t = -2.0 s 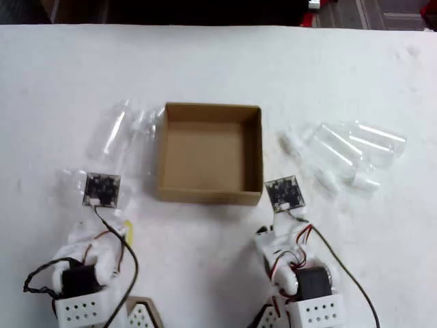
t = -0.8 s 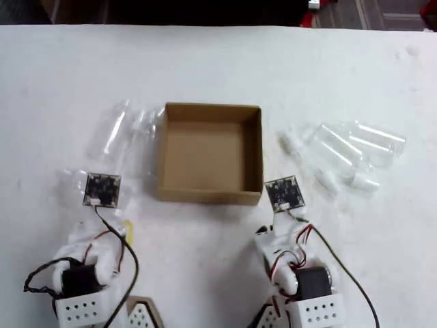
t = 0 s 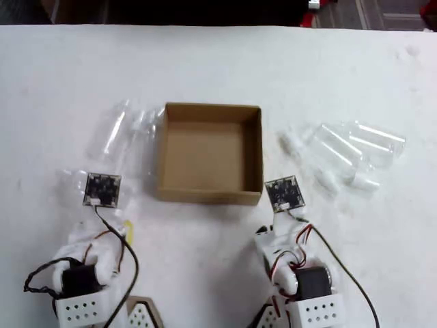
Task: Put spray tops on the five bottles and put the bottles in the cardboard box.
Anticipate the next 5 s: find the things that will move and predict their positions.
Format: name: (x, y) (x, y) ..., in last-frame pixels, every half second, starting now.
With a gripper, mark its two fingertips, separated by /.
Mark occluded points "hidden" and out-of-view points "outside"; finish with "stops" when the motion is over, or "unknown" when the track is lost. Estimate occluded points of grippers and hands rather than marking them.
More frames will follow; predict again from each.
left gripper: (102, 220)/(128, 221) (102, 220)/(128, 221) (102, 220)/(128, 221) (102, 220)/(125, 221) (102, 220)/(113, 221) (102, 220)/(113, 221) (102, 220)/(113, 221) (89, 221)/(100, 222) (72, 223)/(83, 222) (57, 221)/(68, 220) (45, 215)/(56, 212)
right gripper: (264, 227)/(271, 226) (264, 227)/(271, 226) (264, 227)/(271, 226) (264, 227)/(271, 226) (263, 215)/(270, 214) (257, 166)/(265, 164) (244, 157)/(252, 155) (252, 157)/(260, 155) (266, 160)/(274, 158) (274, 161)/(282, 160) (274, 161)/(282, 160)

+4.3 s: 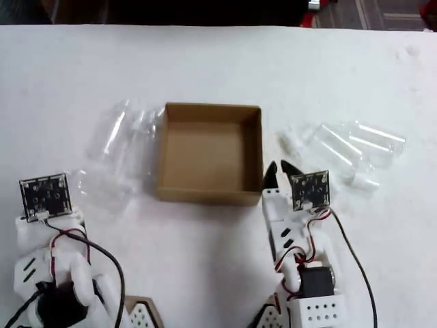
left gripper: (61, 224)/(72, 223) (50, 217)/(61, 215) (38, 210)/(49, 207) (26, 204)/(38, 200) (33, 192)/(48, 184) (40, 180)/(59, 168) (46, 168)/(70, 152) (52, 178)/(72, 161) (57, 188)/(74, 169) (60, 188)/(77, 169) (61, 186)/(77, 167)

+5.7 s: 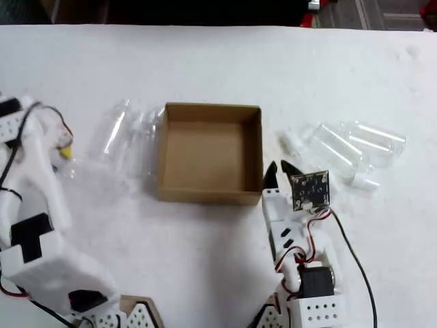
clear plastic bottle: (93, 179) (86, 140) (156, 154) (171, 150) (186, 113) (184, 127) (180, 120) (179, 118) (181, 119) stops
left gripper: (55, 169)/(70, 157) (42, 124)/(57, 113) (124, 92)/(143, 88) (152, 100)/(173, 104) (182, 74)/(199, 79) (186, 90)/(201, 94) (178, 86)/(193, 90) (177, 86)/(193, 90) (175, 84)/(194, 88) (160, 80)/(181, 83) (119, 106)/(140, 109)

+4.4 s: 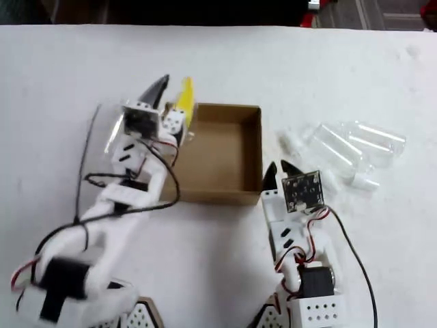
left gripper: (169, 74)/(189, 77) (127, 101)/(148, 104) (85, 127)/(107, 131) (65, 138)/(87, 143) (92, 113)/(113, 118) (106, 104)/(127, 108) (114, 101)/(135, 107) (116, 103)/(137, 110) (119, 106)/(137, 113) (119, 102)/(135, 109) (113, 98)/(130, 102)

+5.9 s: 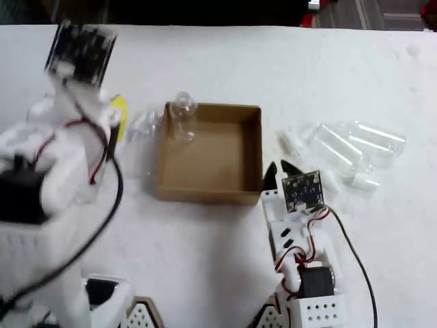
clear plastic bottle: (93, 157) (104, 166) (117, 178) (133, 171) (149, 173) (161, 186) (165, 191) (171, 183) (185, 165) (198, 146) (212, 127)
left gripper: (100, 94)/(119, 96) (109, 112)/(129, 116) (117, 131)/(137, 135) (120, 127)/(137, 128) (131, 130)/(147, 130) (148, 141)/(166, 143) (153, 145)/(170, 148) (159, 139)/(175, 142) (176, 123)/(191, 126) (195, 104)/(210, 107) (214, 84)/(229, 89)

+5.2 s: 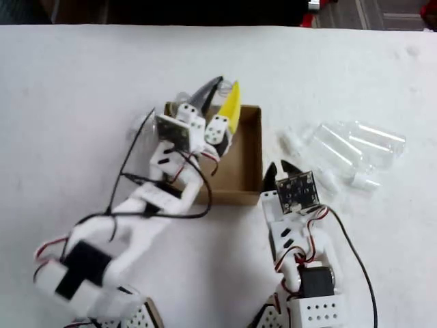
left gripper: (222, 77)/(237, 81) (231, 87)/(244, 92) (225, 83)/(238, 87) (221, 81)/(236, 85) (218, 82)/(241, 88) (216, 68)/(242, 76) (191, 66)/(219, 73) (132, 90)/(161, 90) (124, 96)/(153, 96) (127, 98)/(159, 100) (130, 99)/(165, 103)

